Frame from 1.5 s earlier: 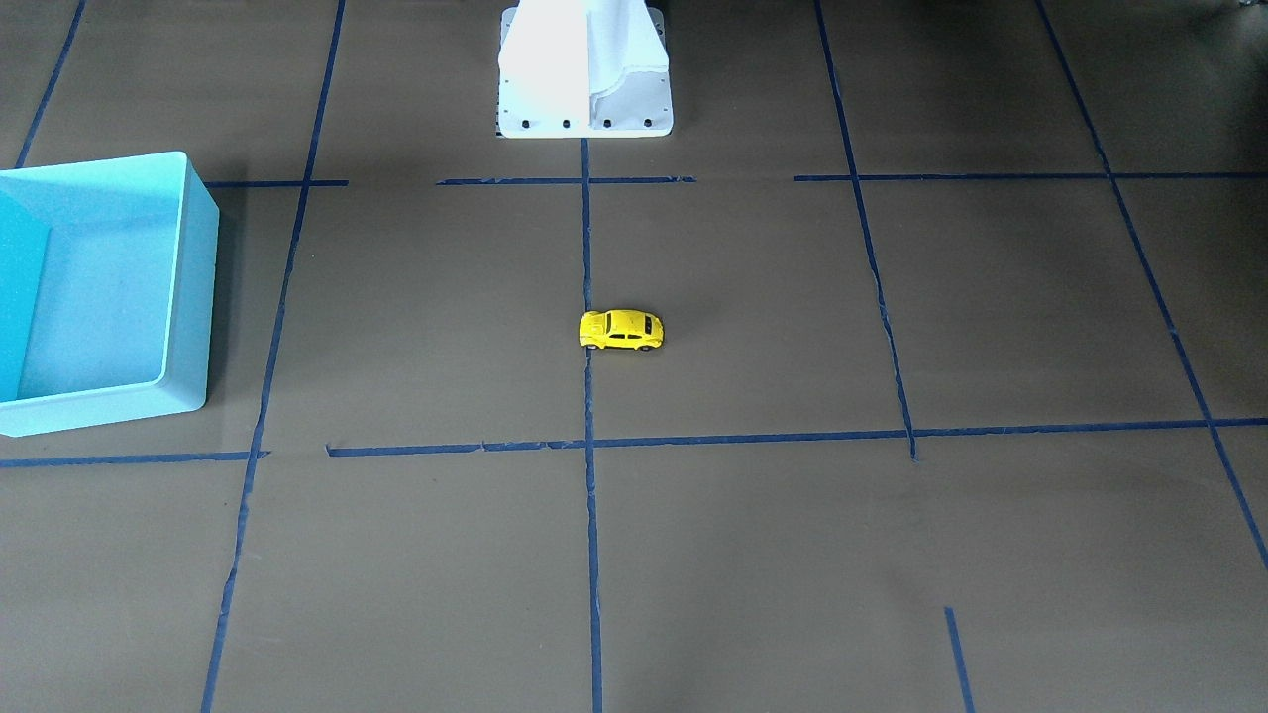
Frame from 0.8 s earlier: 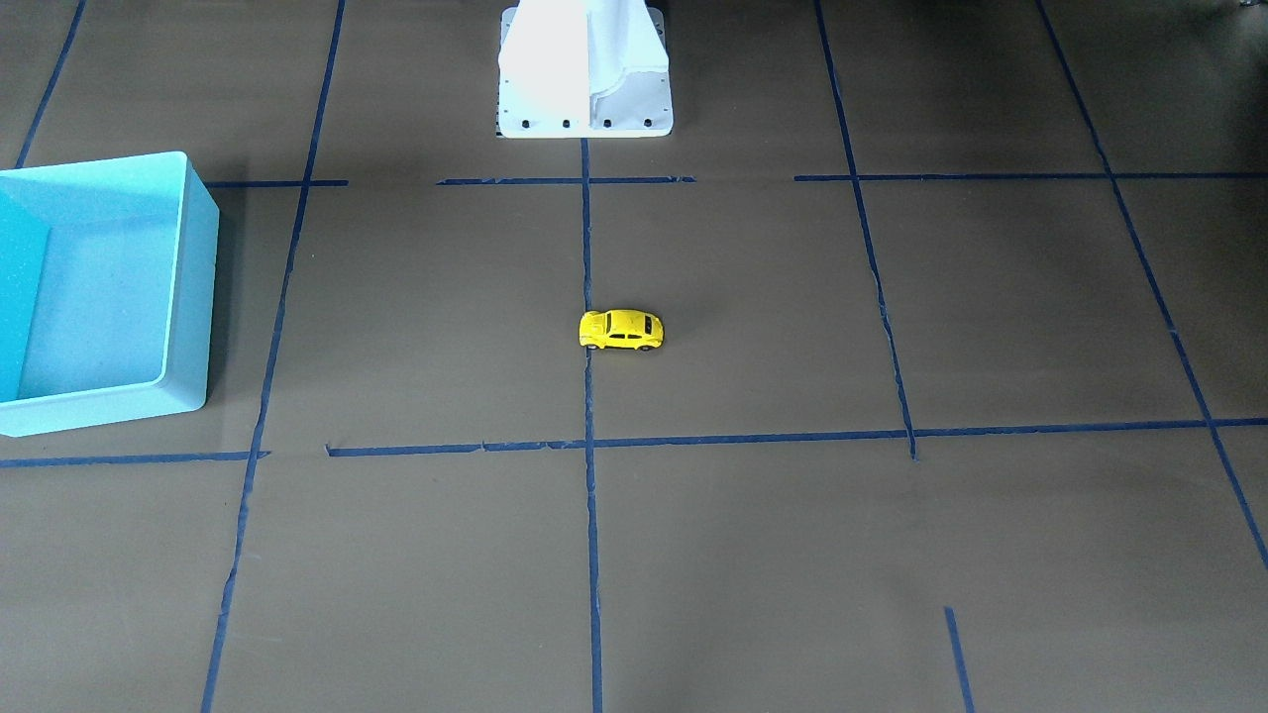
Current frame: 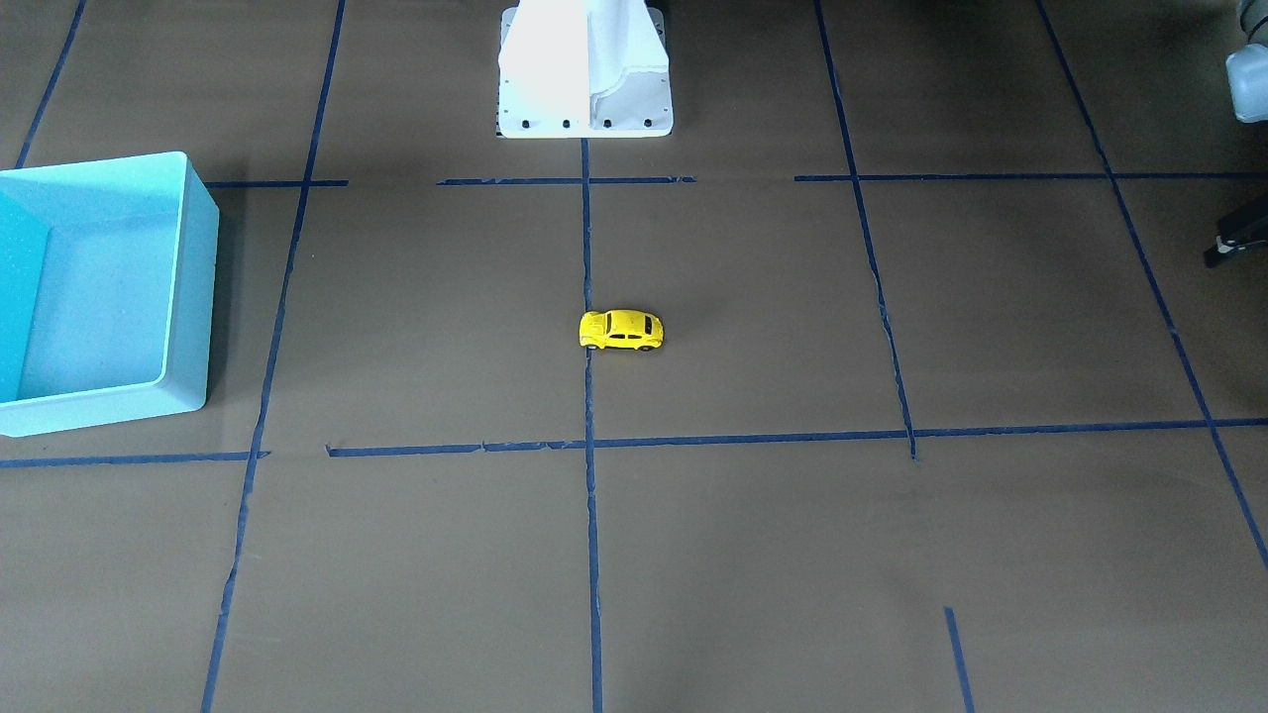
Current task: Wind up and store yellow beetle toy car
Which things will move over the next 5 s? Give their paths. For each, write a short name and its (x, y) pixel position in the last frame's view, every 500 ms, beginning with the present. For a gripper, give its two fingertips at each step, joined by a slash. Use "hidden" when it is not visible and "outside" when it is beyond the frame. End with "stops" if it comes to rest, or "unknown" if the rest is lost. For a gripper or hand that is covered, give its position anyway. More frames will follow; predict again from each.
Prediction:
yellow beetle toy car: (622, 329) (622, 329) (622, 329) (622, 329) (622, 329) (622, 329) (622, 329) (622, 329) (618, 328) (612, 327) (596, 325)
robot's left gripper: outside/(1209, 262) (1132, 306)/(1063, 270) (898, 292)/(850, 233) (688, 273)/(657, 206) (580, 259)/(550, 192) (573, 288)/(565, 226) (586, 320)/(588, 262) (596, 348)/(598, 291) (601, 357)/(603, 305) (591, 345)/(592, 314) (552, 330)/(554, 298)

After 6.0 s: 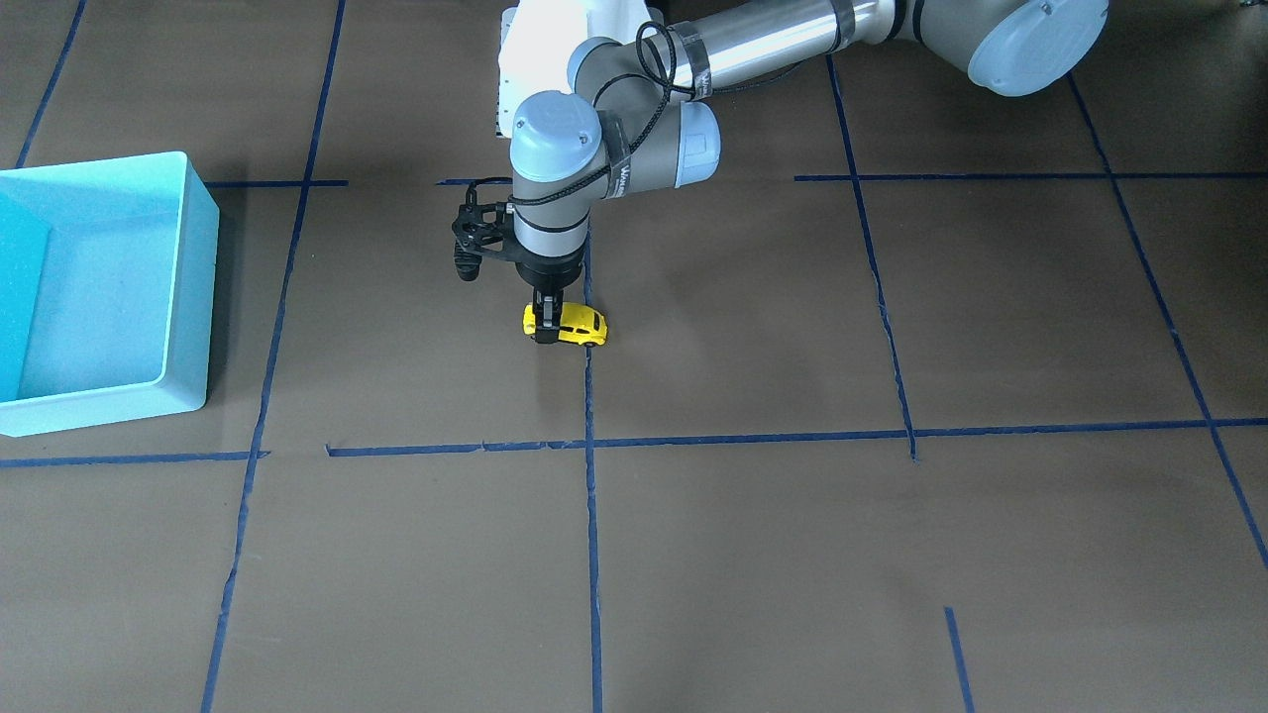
yellow beetle toy car: (565, 323) (572, 323) (582, 322) (592, 321) (608, 319) (630, 321) (651, 323) (625, 325) (503, 324) (381, 323) (318, 322)
robot's left gripper: (545, 339)/(546, 308) (553, 340)/(554, 309) (558, 341)/(559, 310) (571, 337)/(572, 307) (588, 336)/(589, 306) (610, 335)/(610, 305) (631, 341)/(630, 311) (645, 344)/(643, 314) (648, 352)/(645, 297) stops

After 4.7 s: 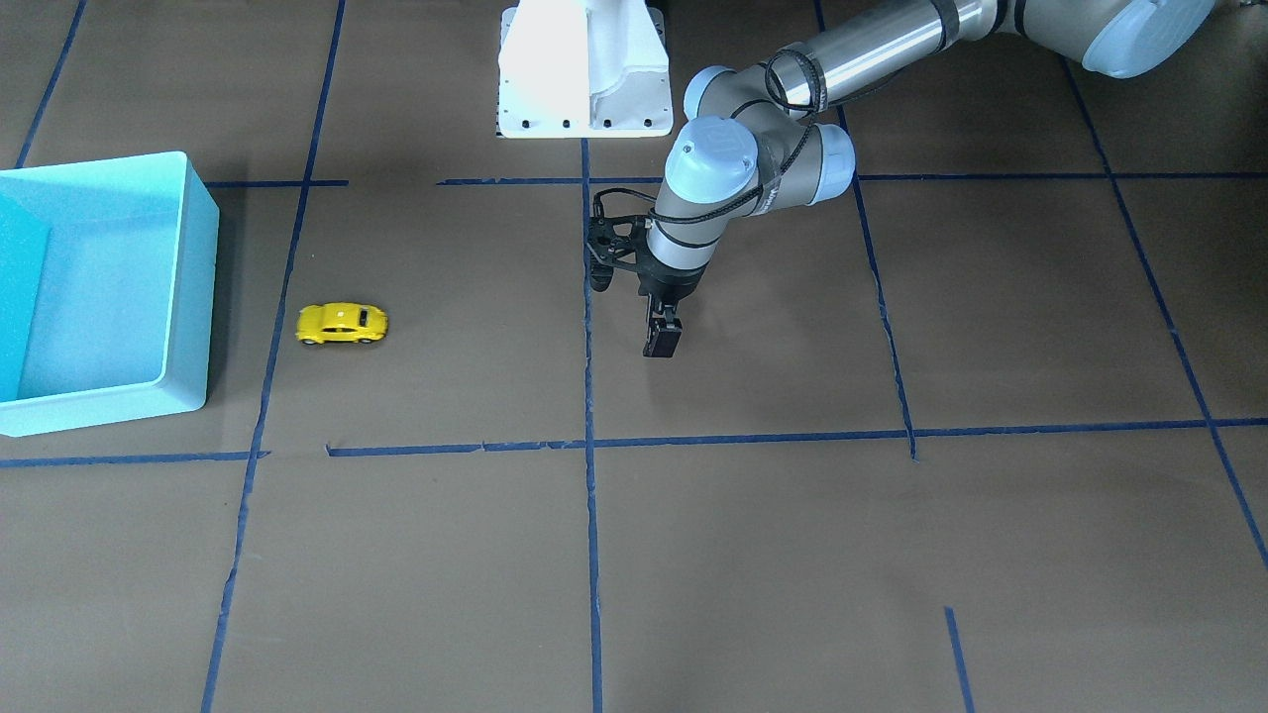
yellow beetle toy car: (341, 323) (306, 322) (271, 321) (260, 321) stops
robot's left gripper: (650, 352)/(646, 297) (652, 351)/(647, 296) (688, 355)/(677, 298) (783, 405)/(756, 345) (821, 418)/(787, 357) (930, 429)/(882, 370) (1122, 393)/(1057, 347) outside/(1194, 315) outside outside outside
robot's right gripper: outside outside outside outside outside outside (158, 240)/(80, 293) (209, 246)/(166, 313) (267, 286)/(243, 350) (287, 288)/(269, 350) (287, 290)/(272, 350)

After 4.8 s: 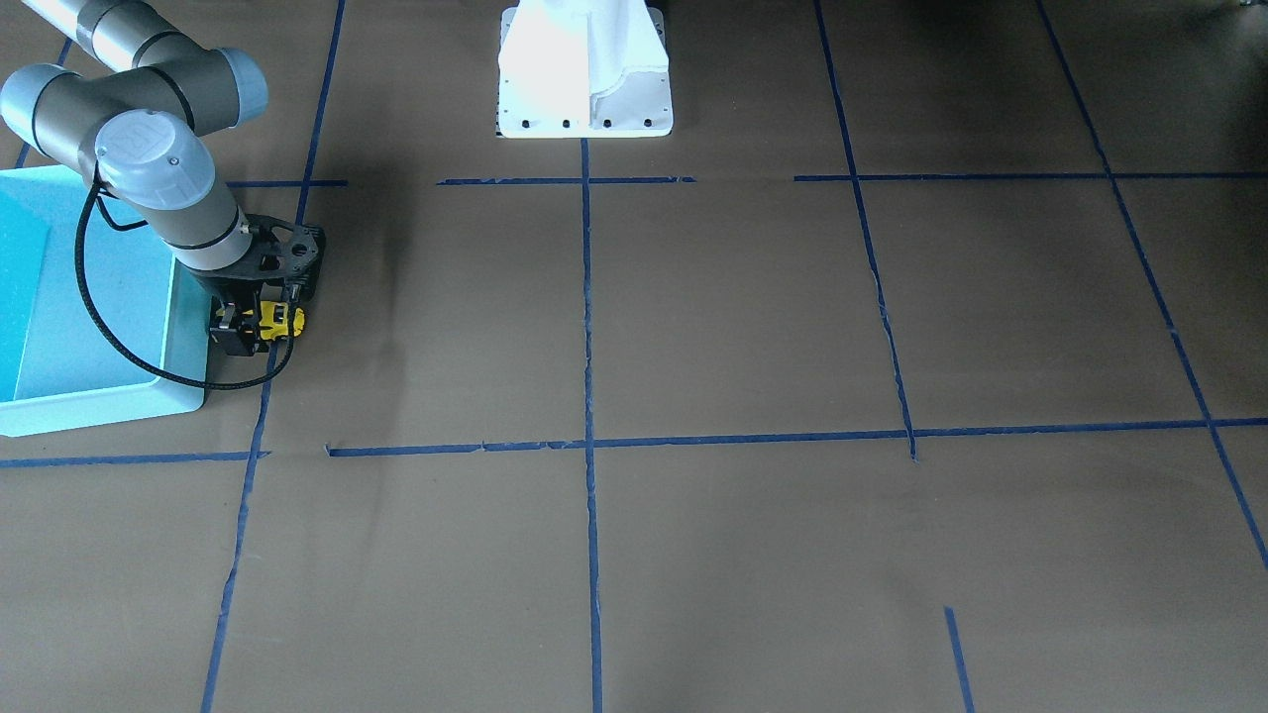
yellow beetle toy car: (260, 321) (260, 321) (260, 301) (234, 286) (156, 284) (78, 282) (82, 289) (113, 298) stops
robot's right gripper: (289, 289)/(274, 350) (283, 292)/(270, 349) (278, 308)/(271, 339) (267, 256)/(256, 289) (131, 242)/(120, 276) (64, 268)/(52, 299) (98, 287)/(89, 317) (137, 294)/(130, 324) (143, 298)/(136, 328) (149, 286)/(137, 336) (91, 242)/(61, 307)

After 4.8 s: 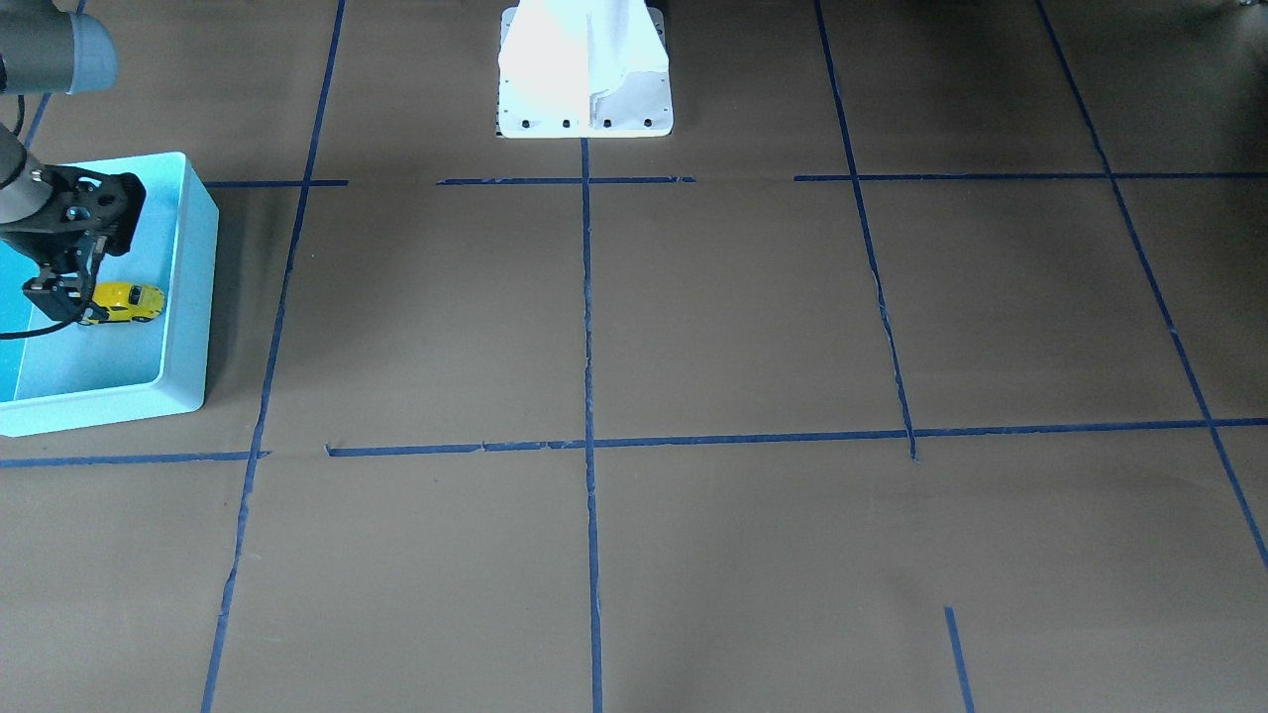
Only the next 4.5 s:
robot's right gripper: (130, 258)/(110, 320) outside outside outside outside outside outside outside stops

